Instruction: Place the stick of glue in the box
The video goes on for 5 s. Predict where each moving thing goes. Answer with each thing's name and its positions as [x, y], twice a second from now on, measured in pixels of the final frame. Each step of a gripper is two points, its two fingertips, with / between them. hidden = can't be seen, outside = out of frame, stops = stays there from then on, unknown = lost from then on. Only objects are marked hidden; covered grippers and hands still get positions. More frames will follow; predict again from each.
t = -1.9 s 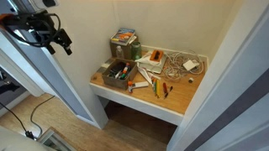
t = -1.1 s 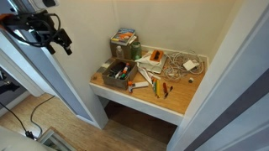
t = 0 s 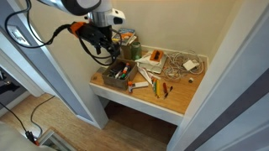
glue stick with orange cap: [130, 87] [130, 87] [130, 87] [130, 87] [130, 87] [130, 87] [130, 87] [130, 87] [130, 87] [130, 86] [130, 78]
gripper: [114, 61]/[101, 54] [126, 73]/[115, 65] [129, 79]/[119, 72] [130, 79]/[119, 72] [133, 83]/[124, 76] [137, 87]/[129, 80] [136, 88]/[129, 80] [136, 90]/[130, 81] [134, 91]/[129, 83] [132, 90]/[130, 87] [132, 85]/[131, 82]

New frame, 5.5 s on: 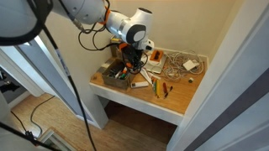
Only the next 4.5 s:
glue stick with orange cap: [129, 67] [128, 68] [127, 69] [125, 70] [125, 70] [126, 70] [126, 70] stops
gripper: [135, 71]/[132, 69] [130, 63]/[127, 61] [129, 62]/[126, 60] [129, 63]/[126, 61] [129, 64]/[126, 63] [128, 65]/[125, 64] [130, 65]/[125, 64] [128, 62]/[118, 59] [131, 61]/[121, 58] [133, 63]/[122, 59]

